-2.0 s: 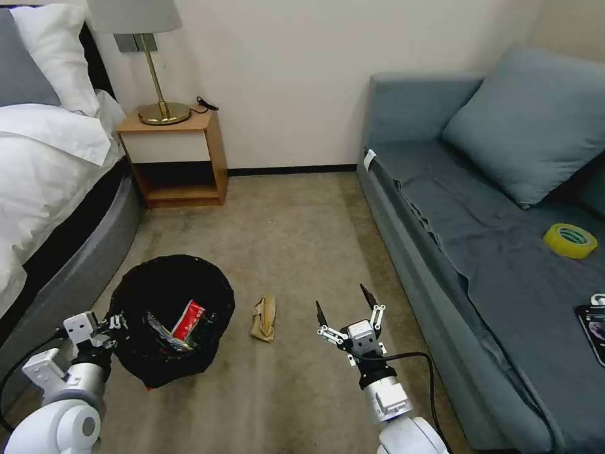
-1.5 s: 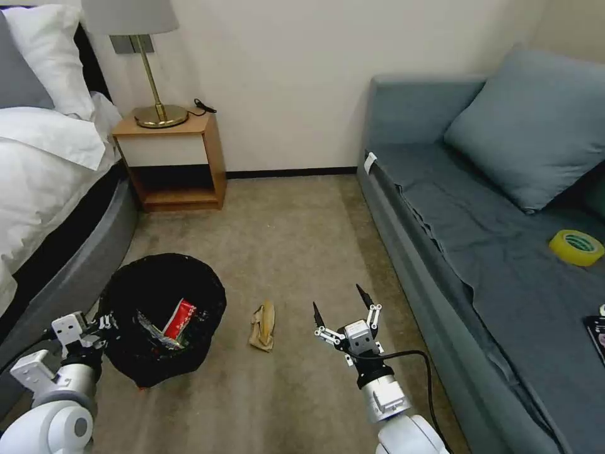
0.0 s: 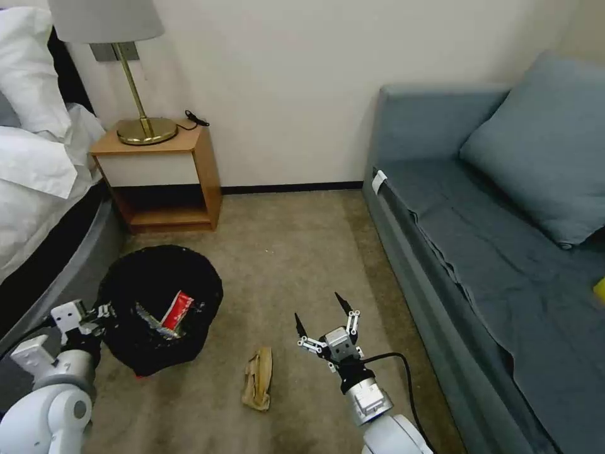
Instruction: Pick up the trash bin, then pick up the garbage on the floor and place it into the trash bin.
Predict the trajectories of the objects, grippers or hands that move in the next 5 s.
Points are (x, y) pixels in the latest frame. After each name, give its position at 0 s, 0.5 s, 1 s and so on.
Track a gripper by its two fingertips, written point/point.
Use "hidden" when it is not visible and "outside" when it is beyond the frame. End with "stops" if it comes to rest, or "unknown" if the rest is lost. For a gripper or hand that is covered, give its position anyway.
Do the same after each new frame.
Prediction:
black-lined trash bin: (161, 310) (189, 294) (195, 295) (194, 293) (193, 295) (192, 297) (190, 301) (189, 302) (190, 298) (190, 293) (204, 287)
crumpled brown paper bag: (258, 379) (257, 387) (257, 387) (258, 387) (260, 386) (263, 384) (268, 375) (272, 365) stops
robot's left gripper: (106, 299)/(109, 298) (140, 280)/(142, 279) (142, 279)/(144, 278) (142, 277)/(145, 276) (139, 282)/(141, 281) (138, 283)/(140, 282) (139, 285)/(142, 284) (134, 290)/(137, 289) (98, 299)/(101, 298) (127, 281)/(129, 280) (154, 271)/(157, 270)
robot's right gripper: (338, 297)/(298, 317) (333, 313)/(297, 334) (298, 344)/(266, 366) (271, 383)/(238, 403) (276, 380)/(246, 399) (284, 375)/(260, 390) (278, 370)/(268, 376) (306, 323)/(306, 323) (313, 338)/(310, 339) (299, 360)/(279, 370) (281, 368)/(251, 386)

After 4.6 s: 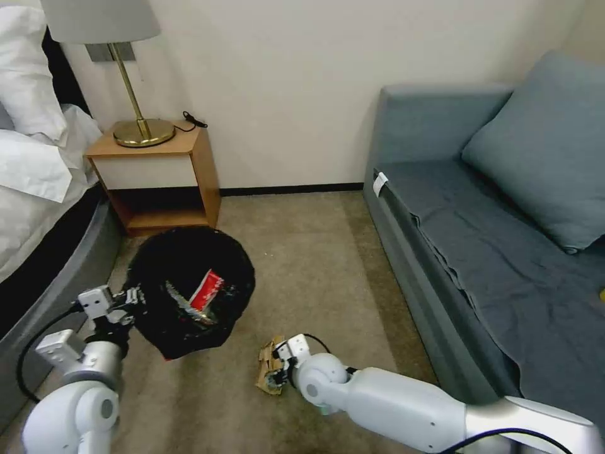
black-lined trash bin: (190, 292) (206, 286) (209, 286) (210, 285) (211, 285) (209, 288) (203, 293) (206, 302) (212, 311) (219, 320) (225, 328)
crumpled brown paper bag: (272, 365) (273, 367) (274, 367) (275, 365) (276, 362) (289, 341) (310, 310) (321, 248) (293, 253) (254, 278) (216, 303)
robot's left gripper: (134, 278)/(137, 278) (156, 271)/(158, 270) (159, 270)/(161, 270) (158, 270)/(161, 269) (162, 268)/(164, 268) (158, 272)/(160, 271) (156, 276)/(158, 275) (156, 286)/(158, 286) (176, 291)/(178, 291) (182, 301)/(184, 301) (179, 310)/(181, 310)
robot's right gripper: (294, 362)/(272, 374) (282, 368)/(252, 387) (293, 362)/(264, 379) (287, 366)/(270, 378) (280, 369)/(278, 370) (278, 358)/(278, 358) (301, 324)/(301, 324) (326, 260)/(326, 260) (278, 230)/(278, 230) (236, 279)/(235, 279) (235, 309)/(225, 317)

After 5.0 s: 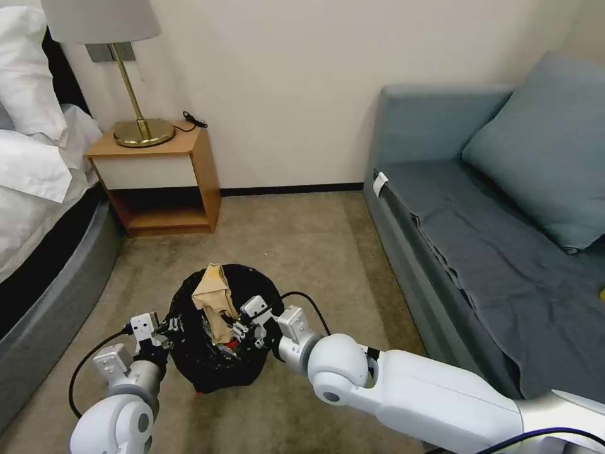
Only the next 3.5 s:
black-lined trash bin: (225, 328) (223, 333) (221, 338) (218, 343) stops
crumpled brown paper bag: (216, 303) (221, 317) (226, 330) (231, 344) stops
robot's left gripper: (179, 310)/(181, 310) (175, 315)/(177, 314) (178, 329)/(180, 328) (174, 336)/(183, 332) (161, 336)/(190, 325) (154, 307)/(200, 305) (188, 334)/(238, 332) (172, 311)/(224, 308)
robot's right gripper: (235, 309)/(225, 317) (256, 290)/(228, 316) (306, 258)/(270, 284) (358, 256)/(317, 278) (404, 277)/(358, 291) (437, 288)/(386, 294) (460, 294)/(405, 295) (468, 292)/(412, 292)

